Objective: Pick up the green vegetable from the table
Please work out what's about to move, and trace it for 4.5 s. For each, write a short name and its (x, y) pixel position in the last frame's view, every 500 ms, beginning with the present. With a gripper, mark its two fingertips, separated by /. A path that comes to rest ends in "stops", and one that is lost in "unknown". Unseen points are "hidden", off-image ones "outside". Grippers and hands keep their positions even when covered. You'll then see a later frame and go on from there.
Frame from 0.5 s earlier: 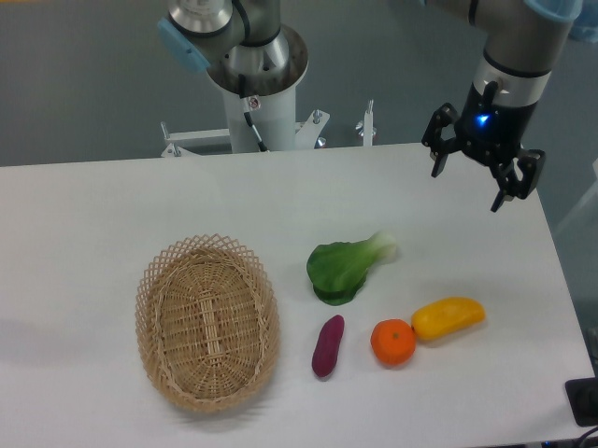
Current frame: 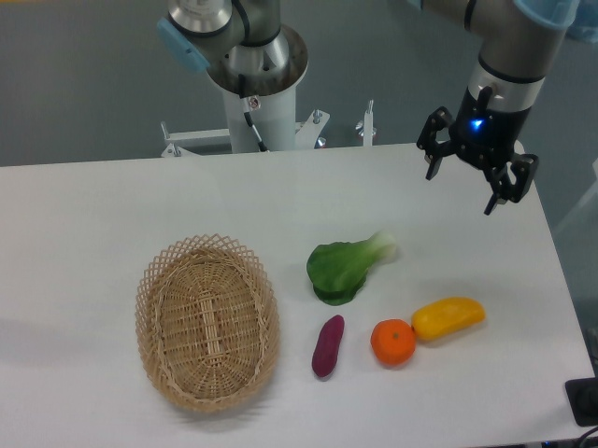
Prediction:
green bok choy: (347, 268) (347, 268) (347, 268) (347, 268) (347, 268) (347, 268) (347, 268) (348, 269) (354, 270) (357, 274)
gripper: (486, 210)/(432, 178) (469, 213)/(419, 180) (427, 240)/(387, 208) (402, 259)/(372, 222) (394, 258)/(365, 222) (393, 260)/(364, 226) (388, 255)/(368, 232) (387, 253)/(373, 237) (390, 250)/(381, 241) (402, 254)/(389, 242)

